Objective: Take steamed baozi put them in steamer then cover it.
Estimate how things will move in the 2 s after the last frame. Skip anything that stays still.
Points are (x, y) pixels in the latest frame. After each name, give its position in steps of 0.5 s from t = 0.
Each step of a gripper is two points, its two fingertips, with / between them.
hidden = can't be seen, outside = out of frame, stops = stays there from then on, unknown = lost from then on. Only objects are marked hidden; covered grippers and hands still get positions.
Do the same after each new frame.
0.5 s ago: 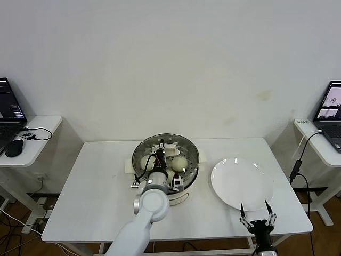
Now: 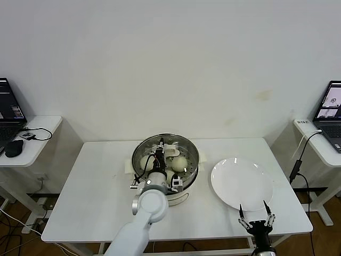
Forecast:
robot's left gripper: (165, 128)/(165, 131) (159, 126)/(163, 138) (142, 140)/(155, 157) (104, 166)/(128, 173) (83, 193)/(108, 194)
robot's right gripper: (266, 194)/(243, 197) (264, 194)/(241, 198) (261, 196)/(238, 200) (253, 201)/(230, 207) (251, 203)/(229, 209)

